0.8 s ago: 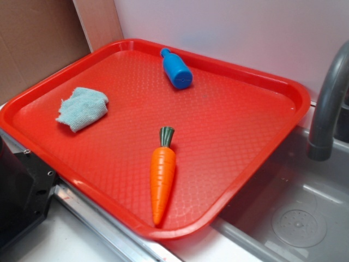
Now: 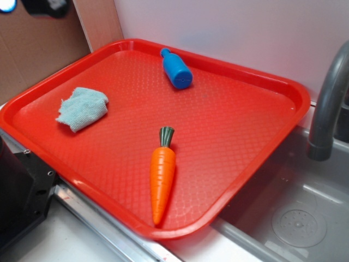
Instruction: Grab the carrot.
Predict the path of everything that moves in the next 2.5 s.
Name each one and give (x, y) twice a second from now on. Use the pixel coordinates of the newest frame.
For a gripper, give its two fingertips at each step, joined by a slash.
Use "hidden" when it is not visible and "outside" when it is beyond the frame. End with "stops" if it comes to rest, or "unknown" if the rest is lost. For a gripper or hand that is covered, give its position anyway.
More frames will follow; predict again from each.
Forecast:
orange toy carrot: (162, 174) (162, 174) (165, 174) (177, 176) (152, 151) (105, 83)
robot's right gripper: (19, 15)/(61, 17) (80, 67)/(133, 65) (149, 144)/(197, 143) (168, 176)/(215, 184) (163, 168)/(197, 175) (115, 84)/(143, 86)

